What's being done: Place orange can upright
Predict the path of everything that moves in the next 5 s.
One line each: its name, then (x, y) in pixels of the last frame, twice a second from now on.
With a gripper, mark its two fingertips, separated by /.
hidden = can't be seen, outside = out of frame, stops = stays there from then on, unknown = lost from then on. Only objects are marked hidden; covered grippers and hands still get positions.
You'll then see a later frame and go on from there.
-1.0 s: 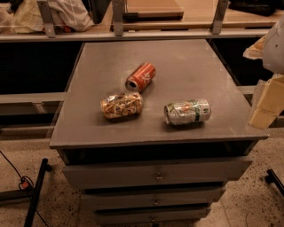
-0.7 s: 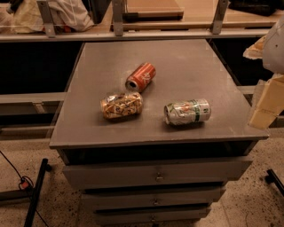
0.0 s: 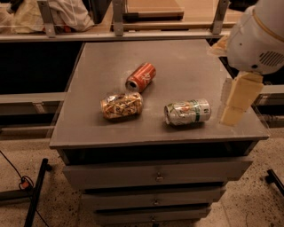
orange patterned can: (122, 106) (122, 106) (122, 106) (122, 106) (122, 106) (122, 106) (122, 106) (121, 107) (118, 112) (111, 98) (109, 78)
robot gripper: (225, 127)/(223, 109) (190, 127)/(187, 108) (154, 128)/(151, 107) (128, 125)/(124, 103) (119, 115)/(117, 94) (123, 119)/(120, 96) (126, 124)/(122, 98) (124, 128)/(121, 103) (117, 130)/(115, 109) (108, 116)/(108, 99) (105, 96)/(105, 82)

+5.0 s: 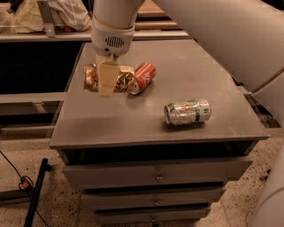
orange patterned can: (109, 78) (118, 76) (145, 65) (162, 62) (168, 61) (168, 63) (170, 67) (171, 69) (172, 70) (175, 71) (175, 71)
robot gripper: (105, 96)/(105, 82) (114, 91)/(114, 78) (138, 78)/(137, 64) (155, 72)/(153, 59) (160, 71)/(160, 56) (161, 71)/(162, 55) (161, 72)/(163, 56) (162, 73)/(165, 59) (163, 73)/(166, 60) (170, 80)/(174, 53) (178, 82)/(183, 50)

